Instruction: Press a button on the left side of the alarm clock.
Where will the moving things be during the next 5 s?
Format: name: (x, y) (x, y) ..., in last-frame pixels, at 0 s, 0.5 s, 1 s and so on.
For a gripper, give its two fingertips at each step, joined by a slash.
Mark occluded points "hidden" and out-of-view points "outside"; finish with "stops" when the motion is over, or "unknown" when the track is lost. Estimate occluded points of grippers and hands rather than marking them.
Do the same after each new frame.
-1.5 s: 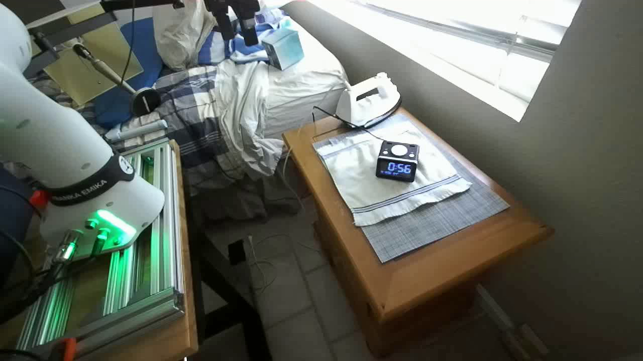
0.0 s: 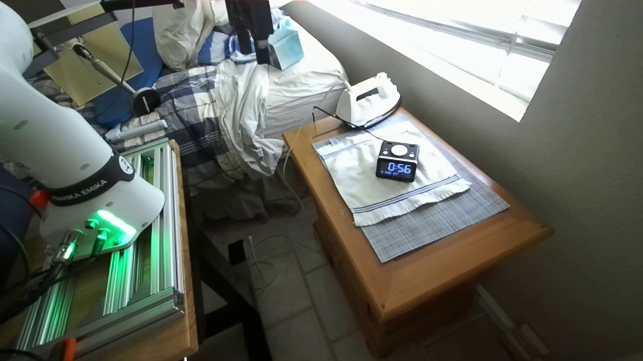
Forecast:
gripper: (265, 62)/(249, 54) (295, 96)/(291, 90) (326, 112)/(326, 112) (340, 121)/(340, 120) (341, 120)/(341, 120) (352, 126)/(352, 126) (357, 146)/(357, 146) (371, 149)/(371, 149) (374, 151)/(374, 150) (378, 151)/(378, 151) (379, 153)/(379, 153)

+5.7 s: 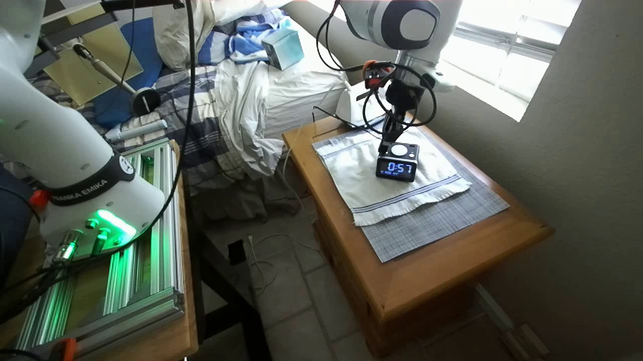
gripper: (382, 152)/(382, 152) (381, 153)/(381, 153) (382, 153)/(382, 153) (379, 154)/(379, 154) (372, 161)/(372, 161) (384, 162)/(384, 162) (384, 160)/(384, 160) (383, 155)/(383, 155) (382, 155)/(382, 155) (372, 156)/(372, 156) (368, 156)/(368, 156)

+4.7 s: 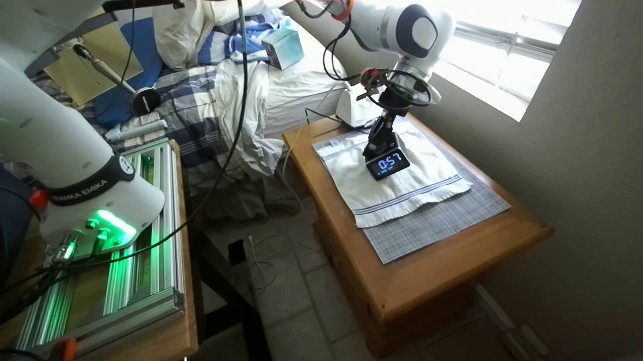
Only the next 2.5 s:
gripper: (366, 157)/(366, 157) (373, 155)/(373, 155) (401, 151)/(401, 151) (416, 134)/(414, 132) (418, 107)/(400, 99) (400, 93)/(365, 83)

